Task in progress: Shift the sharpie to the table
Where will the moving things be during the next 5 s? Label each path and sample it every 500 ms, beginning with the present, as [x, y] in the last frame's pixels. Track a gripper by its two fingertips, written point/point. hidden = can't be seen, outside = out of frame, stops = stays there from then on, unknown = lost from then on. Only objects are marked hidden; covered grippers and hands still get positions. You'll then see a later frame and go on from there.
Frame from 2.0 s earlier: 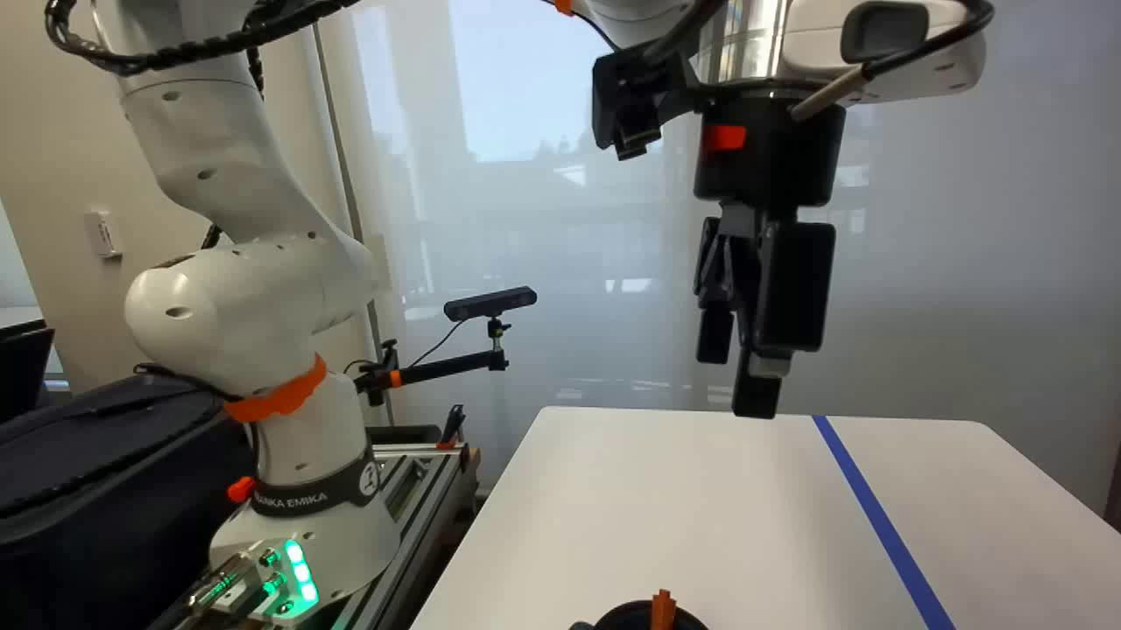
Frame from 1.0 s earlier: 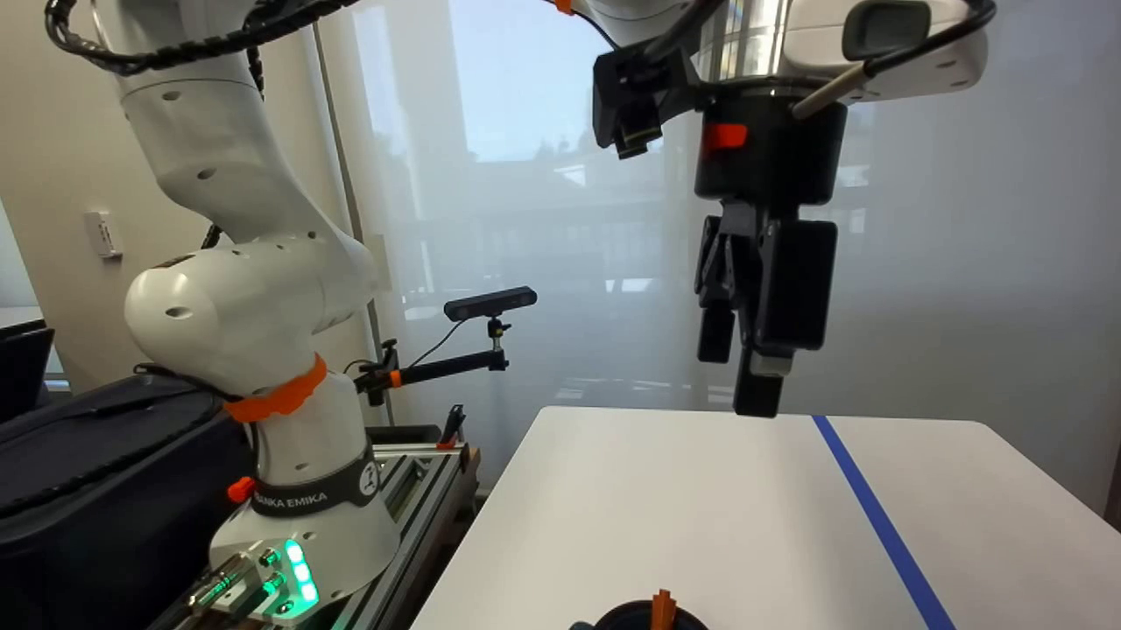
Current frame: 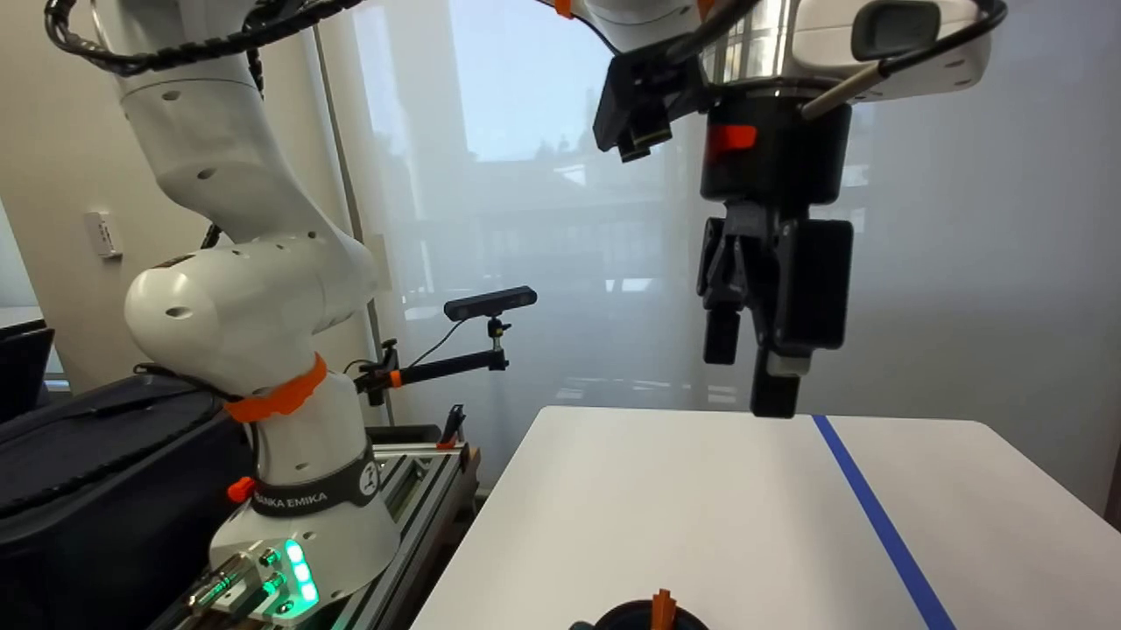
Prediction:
gripper: [768, 414]/[718, 366] [816, 476]/[719, 428] [790, 541]/[688, 487] [744, 579]/[654, 513] outside/[596, 561] outside/[632, 557] outside/[635, 553] outside/[614, 571] outside/[608, 590] outside/[607, 597] outside/[618, 620]

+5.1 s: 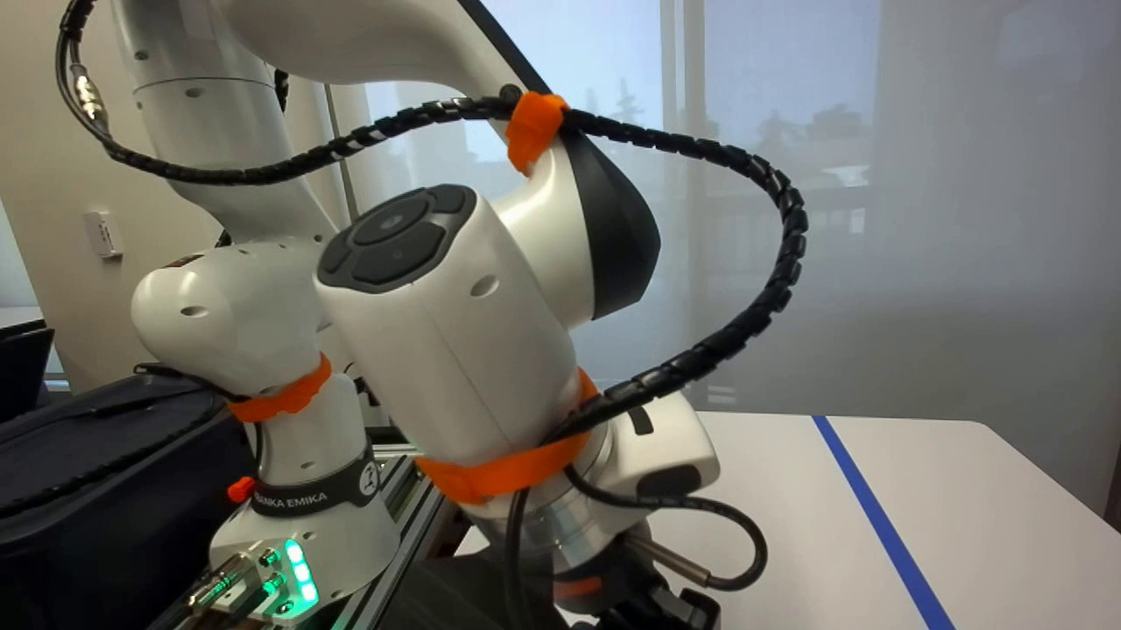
brown marker with orange cap: hidden hidden hidden hidden hidden hidden hidden [779, 502] [774, 534] [770, 579] [781, 593]
gripper: outside/[622, 626] outside/[620, 627] outside outside/[630, 628] outside outside/[673, 627] [728, 581]/[705, 576] [771, 496]/[748, 497] [789, 490]/[767, 491] [767, 551]/[747, 550] [783, 556]/[763, 556]

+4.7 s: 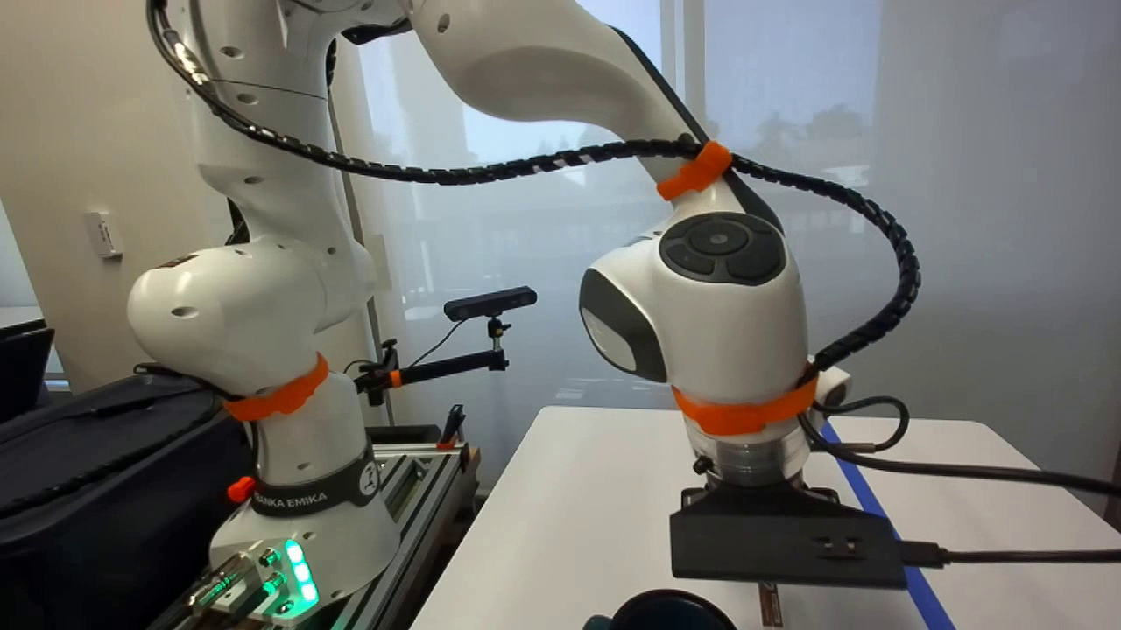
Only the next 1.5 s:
brown marker with orange cap: [769, 598] [792, 588] [808, 586] [826, 588]
gripper: [772, 559]/[752, 558] [791, 553]/[772, 554] [838, 534]/[778, 540] [861, 499]/[763, 500]

